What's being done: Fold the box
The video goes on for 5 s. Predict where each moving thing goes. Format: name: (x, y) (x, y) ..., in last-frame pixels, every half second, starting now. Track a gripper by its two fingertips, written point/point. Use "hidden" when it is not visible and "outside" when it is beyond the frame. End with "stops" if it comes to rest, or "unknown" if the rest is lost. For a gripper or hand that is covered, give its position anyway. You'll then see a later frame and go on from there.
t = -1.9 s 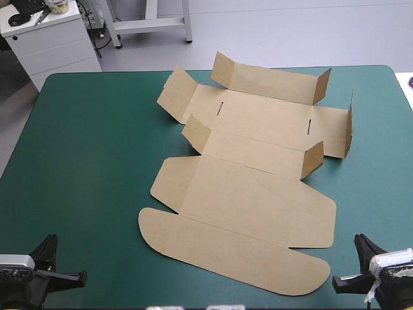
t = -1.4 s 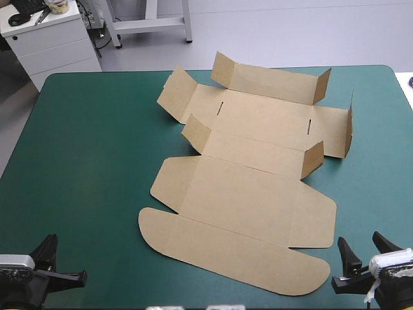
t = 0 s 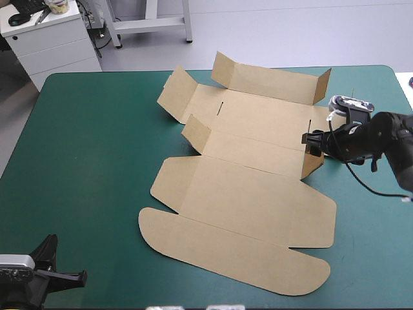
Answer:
brown cardboard box: (250, 180) (250, 180) (251, 180) (244, 187) (223, 196) (214, 202) (219, 203) (222, 202) stops
left gripper: (50, 235)/(56, 235) (50, 235)/(56, 235) (50, 235)/(56, 235) (50, 235)/(56, 235) (50, 235)/(56, 235) (50, 235)/(56, 235) (50, 235)/(56, 235) (49, 235)/(57, 235) (34, 237)/(70, 236) (35, 246)/(76, 243) (64, 245)/(89, 226)
right gripper: (312, 154)/(343, 157) (303, 158)/(333, 165) (305, 162)/(318, 165) (297, 158)/(301, 159) (260, 146)/(261, 149) (230, 138)/(229, 142) (227, 129)/(228, 140) (237, 115)/(240, 132) (258, 120)/(284, 111) (285, 144)/(313, 137) (302, 179)/(330, 172)

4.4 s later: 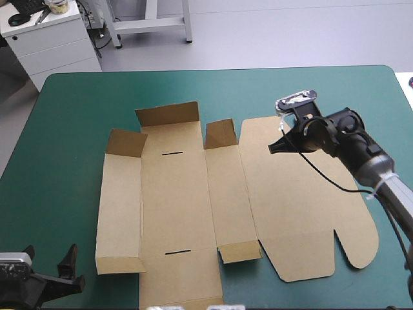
brown cardboard box: (225, 201) (225, 201) (225, 201) (225, 201) (225, 201) (226, 201) (217, 194) (210, 195) (209, 205) (217, 215) (222, 218)
left gripper: (31, 246)/(75, 245) (60, 245)/(88, 228) (91, 238)/(102, 209) (106, 247)/(120, 232) (123, 239)/(131, 231) (128, 232)/(132, 228) (115, 200)/(119, 198) (124, 167)/(126, 166) (150, 142)/(150, 145) (173, 142)/(173, 147) (181, 144)/(181, 149)
right gripper: (283, 140)/(311, 132) (300, 175)/(328, 168) (316, 207)/(345, 200) (323, 216)/(352, 207) (322, 219)/(352, 209) (324, 227)/(352, 210) (329, 243)/(343, 233) (331, 251)/(336, 249) stops

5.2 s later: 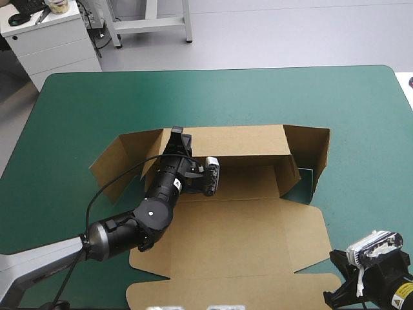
right gripper: (331, 253)/(336, 250) (331, 253)/(337, 251) (321, 258)/(344, 249) (319, 232)/(322, 225) (319, 164)/(323, 155) (319, 123)/(323, 119) (314, 127)/(317, 124) (308, 144)/(311, 141) (295, 177)/(294, 172) (279, 183)/(278, 177) (262, 181)/(262, 175)

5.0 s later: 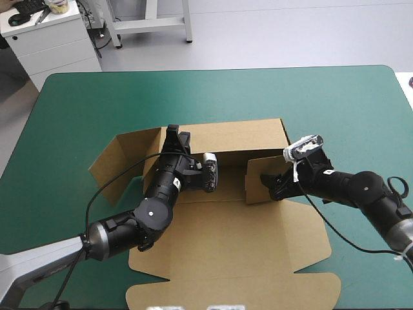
brown cardboard box: (219, 217) (213, 216) (211, 217) (218, 214) (220, 210) (218, 205) (217, 200) (217, 200) (219, 198) (240, 207) (238, 210)
left gripper: (180, 139)/(180, 144) (176, 137)/(176, 142) (179, 137)/(179, 144) (177, 133)/(178, 160) (167, 129)/(172, 169) (155, 125)/(165, 174) (141, 121)/(157, 176) (78, 114)/(86, 112) (65, 144)/(67, 127) (65, 153)/(68, 135) (66, 153)/(67, 134)
right gripper: (262, 181)/(261, 176) (266, 174)/(272, 166) (267, 171)/(273, 165) (272, 165)/(277, 161) (273, 157)/(277, 154) (270, 149)/(275, 147) (268, 142)/(272, 140) (267, 143)/(272, 140) (273, 141)/(278, 137) (293, 138)/(297, 137) (301, 149)/(305, 149)

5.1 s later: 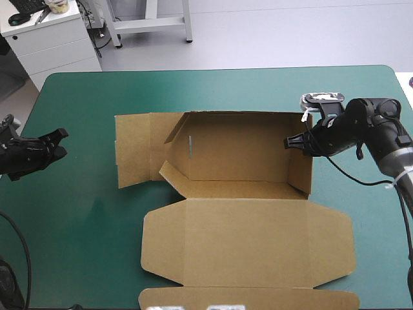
brown cardboard box: (237, 211) (241, 212) (244, 214) (239, 213) (239, 213) (239, 213) (239, 213) (237, 213) (251, 190) (230, 184) (220, 185)
left gripper: (66, 153)/(67, 134) (65, 152)/(66, 133) (63, 151)/(65, 132) (62, 150)/(65, 131) (62, 150)/(65, 131) (62, 150)/(65, 131) (61, 150)/(64, 130) (62, 150)/(64, 130) (59, 150)/(63, 132) (67, 153)/(72, 141) (86, 152)/(87, 148)
right gripper: (301, 150)/(306, 150) (296, 146)/(300, 146) (291, 142)/(295, 142) (276, 132)/(310, 131) (289, 130)/(327, 130) (288, 141)/(327, 144) (279, 156)/(314, 161) (293, 160)/(298, 160) (312, 130)/(318, 130) (306, 129)/(312, 129) (292, 130)/(298, 130)

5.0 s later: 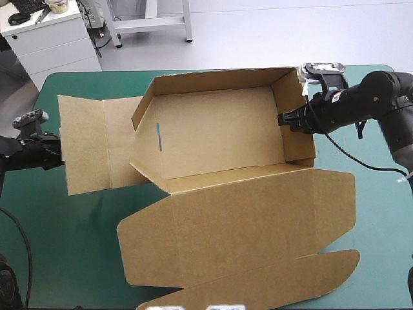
brown cardboard box: (219, 185) (227, 181) (236, 181) (243, 183) (237, 188) (227, 191) (218, 194) (219, 200) (221, 206) (226, 212) (228, 213)
left gripper: (85, 152)/(86, 149) (122, 138)/(122, 133) (147, 131)/(147, 125) (162, 130)/(162, 124) (172, 135)/(173, 128) (160, 138)/(165, 125) (148, 141)/(157, 122) (150, 141)/(158, 130) (152, 141)/(158, 137) (161, 145)/(167, 144) (160, 150)/(176, 150)
right gripper: (292, 130)/(298, 130) (287, 125)/(293, 125) (287, 122)/(293, 122) (289, 122)/(295, 122) (283, 123)/(289, 123) (272, 127)/(278, 127) (261, 131)/(267, 130) (264, 137)/(270, 136) (267, 142)/(273, 142) (273, 150)/(279, 149) (270, 151)/(289, 151)

